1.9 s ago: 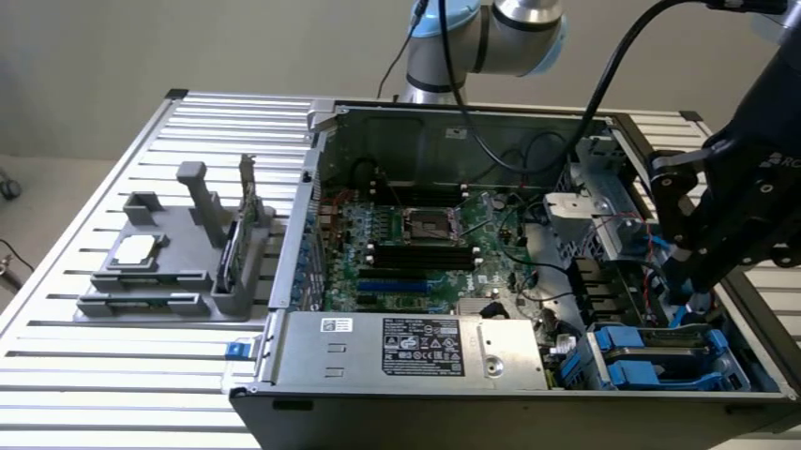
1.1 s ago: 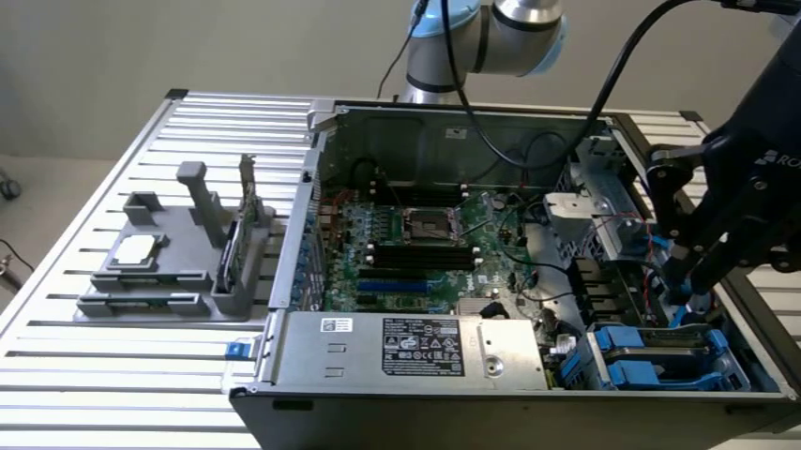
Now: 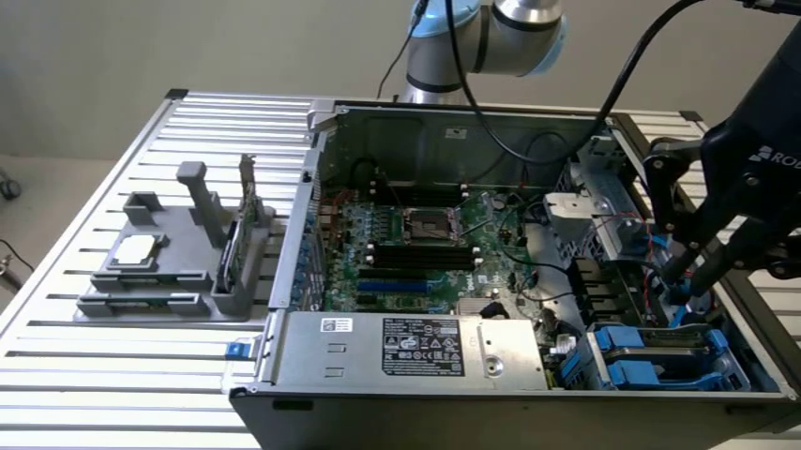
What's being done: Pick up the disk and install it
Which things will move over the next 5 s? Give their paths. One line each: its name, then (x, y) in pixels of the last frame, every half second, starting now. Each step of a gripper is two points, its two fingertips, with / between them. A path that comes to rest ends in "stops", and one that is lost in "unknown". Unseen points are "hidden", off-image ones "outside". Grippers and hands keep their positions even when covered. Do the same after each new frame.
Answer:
gripper: (691, 291)/(668, 281) (690, 292)/(668, 281) (690, 292)/(668, 280) (689, 293)/(668, 280) (688, 294)/(668, 280) (687, 295)/(667, 280) (686, 296)/(668, 281) (689, 296)/(671, 280) (701, 295)/(683, 280) (721, 293)/(702, 278) (739, 297)/(720, 282)

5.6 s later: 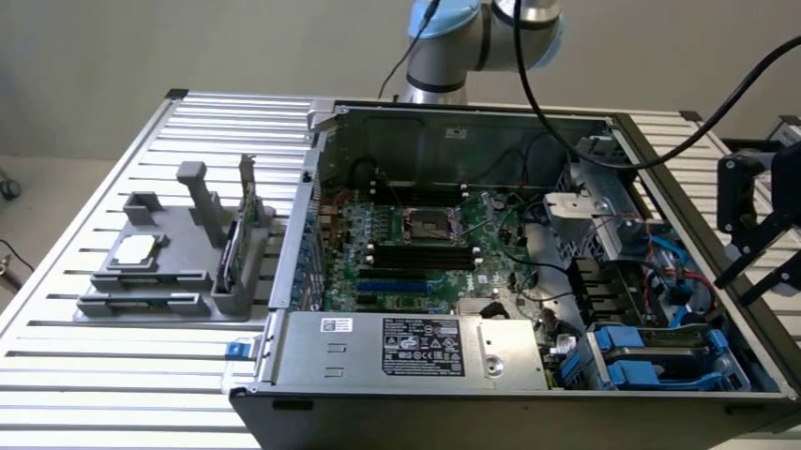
gripper: (741, 304)/(723, 289) (741, 312)/(723, 297) (737, 313)/(719, 297) (736, 305)/(720, 289) (739, 313)/(723, 297) (743, 325)/(727, 308) (743, 331)/(727, 314) (737, 328)/(722, 311) (731, 331)/(716, 314) (725, 328)/(711, 312) (718, 328)/(704, 312)

